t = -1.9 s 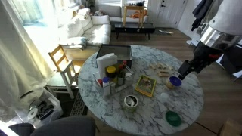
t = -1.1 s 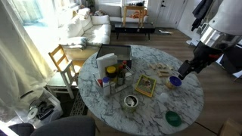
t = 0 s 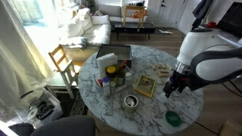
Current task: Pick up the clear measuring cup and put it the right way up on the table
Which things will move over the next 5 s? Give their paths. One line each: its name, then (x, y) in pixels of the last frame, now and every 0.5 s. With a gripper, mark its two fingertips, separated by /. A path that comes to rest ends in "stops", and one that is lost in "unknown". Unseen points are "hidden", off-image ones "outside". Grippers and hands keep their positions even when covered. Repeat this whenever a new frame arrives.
gripper: (179, 92)/(167, 97) (178, 92)/(166, 96) (174, 91)/(163, 96) (171, 93)/(160, 97) (169, 95)/(159, 99) (165, 96)/(160, 98) (165, 89)/(159, 92) (169, 92)/(163, 96) (169, 94)/(164, 98) (170, 95)/(165, 100) (169, 93)/(161, 101)

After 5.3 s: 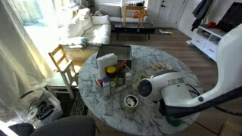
clear measuring cup: hidden hidden (168, 102) (168, 102) (168, 102) (168, 102) (168, 102) (167, 101) (166, 100) (164, 98) (162, 97)
gripper: (170, 90)/(160, 99) (170, 88)/(160, 96) (170, 88)/(159, 93) (170, 89)/(159, 92) (169, 94)/(159, 94) (170, 94)/(159, 94) (171, 98)/(161, 97) (170, 101)/(161, 99) (165, 101)/(162, 100) (159, 97)/(158, 97) (160, 95)/(158, 95)

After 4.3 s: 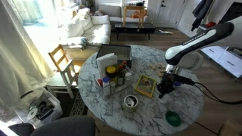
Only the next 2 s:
gripper: (161, 99)/(160, 98) (159, 94)/(158, 94) (163, 96)/(157, 96) (168, 83)/(155, 83) (170, 75)/(158, 75)

